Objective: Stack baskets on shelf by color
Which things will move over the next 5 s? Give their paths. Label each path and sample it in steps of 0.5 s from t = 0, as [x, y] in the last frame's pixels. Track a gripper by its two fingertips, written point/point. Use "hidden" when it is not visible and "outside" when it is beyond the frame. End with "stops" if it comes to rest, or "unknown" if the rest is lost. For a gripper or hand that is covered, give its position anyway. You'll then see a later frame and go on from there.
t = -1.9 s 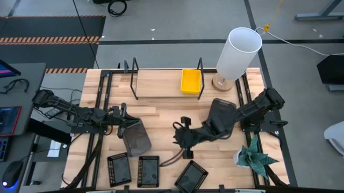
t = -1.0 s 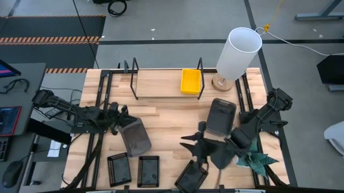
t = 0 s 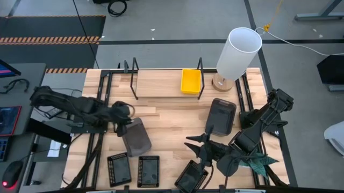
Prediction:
grey plastic basket: [135, 137] [135, 137] [137, 136] [154, 131] [163, 126] [152, 123] [146, 122] [148, 120] stops
robot's left gripper: [132, 120]/[133, 122] [130, 117]/[131, 123] [135, 116]/[136, 119] [151, 115]/[151, 116] [162, 109]/[163, 110] [157, 106]/[158, 108] [151, 103]/[151, 106] [152, 99]/[152, 102] [152, 120]/[151, 125] [152, 129]/[151, 137] [151, 132]/[150, 139]
robot's right gripper: [185, 143]/[186, 138] [185, 143]/[186, 138] [185, 143]/[186, 138] [185, 143]/[186, 138] [185, 142]/[186, 138] [184, 141]/[185, 137] [184, 142]/[185, 137] [184, 142]/[185, 137] [185, 141]/[186, 137] [184, 141]/[185, 137] [191, 133]/[192, 129]

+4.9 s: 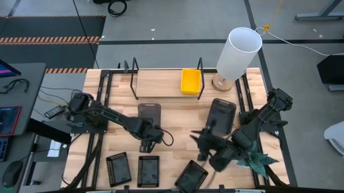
grey plastic basket: [149, 120] [149, 120] [149, 119] [150, 118] [151, 117] [159, 114] [175, 113] [186, 117] [184, 119] [181, 119] [175, 118]
grey plastic basket: [221, 117] [221, 117] [216, 118] [208, 120] [196, 123] [196, 124] [196, 124] [193, 124] [187, 124] [181, 123] [175, 122]
robot's left gripper: [151, 133]/[151, 140] [149, 132]/[148, 137] [147, 131]/[147, 136] [149, 129]/[149, 134] [154, 129]/[154, 133] [158, 131]/[158, 131] [172, 133]/[172, 133] [188, 137]/[188, 137] [184, 137]/[184, 137] [174, 136]/[174, 137] [171, 134]/[171, 134]
robot's right gripper: [189, 135]/[190, 131] [208, 118]/[208, 118] [211, 120]/[211, 120] [192, 127]/[192, 127] [185, 134]/[185, 134] [193, 128]/[193, 128] [199, 128]/[199, 127] [206, 130]/[206, 130] stops

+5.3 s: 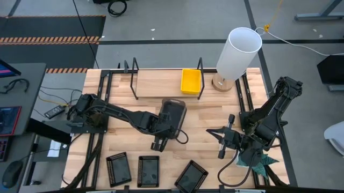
grey plastic basket: [171, 117] [171, 117] [170, 117] [170, 117] [169, 112] [165, 99] [163, 84] [164, 73] [167, 75] stops
grey plastic basket: [172, 120] [171, 119] [171, 119] [170, 118] [169, 114] [165, 101] [163, 87] [164, 76] [167, 77] stops
robot's left gripper: [167, 133]/[167, 134] [168, 131]/[166, 139] [168, 134]/[166, 141] [167, 137]/[167, 137] [169, 136]/[169, 137] [164, 119]/[164, 120] [164, 101]/[164, 102] [167, 88]/[167, 88] [170, 90]/[170, 91] [171, 90]/[171, 94] [170, 86]/[170, 94]

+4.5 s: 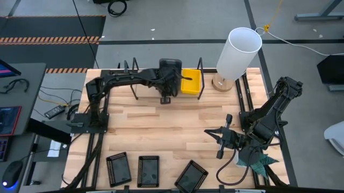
black perforated basket: [191, 177] [191, 177] [191, 177] [191, 177] [191, 177] [190, 177] [189, 177] [188, 176] [182, 172] [177, 168] [164, 167]
robot's left gripper: [171, 90]/[171, 94] [170, 86]/[170, 94] [160, 111]/[159, 118] [160, 142]/[158, 149] [180, 157]/[178, 166] [195, 157]/[191, 169] [198, 158]/[195, 169] [191, 159]/[189, 165] [188, 161]/[188, 162] [179, 155]/[179, 155] [159, 145]/[159, 145]

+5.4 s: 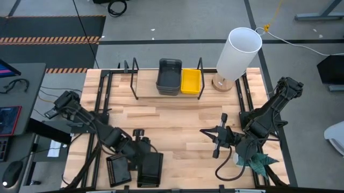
black perforated basket: [119, 169] [119, 169] [119, 169] [119, 169] [119, 170] [119, 170] [119, 171] [126, 170] [140, 171] [146, 174] [151, 175]
robot's left gripper: [147, 152]/[147, 152] [145, 157]/[145, 158] [145, 153]/[144, 159] [131, 146]/[130, 153] [119, 147]/[119, 149] [117, 151]/[118, 159] [121, 155]/[122, 158] [125, 159]/[125, 159] [146, 157]/[146, 157] [149, 159]/[149, 160] [153, 156]/[152, 163]

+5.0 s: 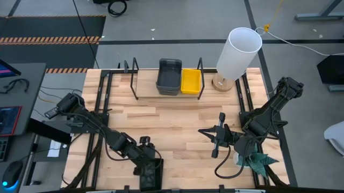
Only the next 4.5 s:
robot's left gripper: [153, 156]/[152, 163] [149, 157]/[149, 159] [153, 158]/[153, 159] [153, 161]/[153, 162] [153, 156]/[151, 164] [151, 177]/[148, 184] [148, 185]/outside [148, 187]/outside [150, 186]/outside [148, 188]/[146, 192]
robot's right gripper: [198, 131]/[198, 130] [198, 131]/[198, 130] [198, 131]/[198, 130] [198, 131]/[198, 130] [198, 131]/[198, 130] [198, 130]/[198, 130] [196, 126]/[196, 126] [193, 124]/[193, 124] [193, 125]/[193, 125] [195, 132]/[195, 132]

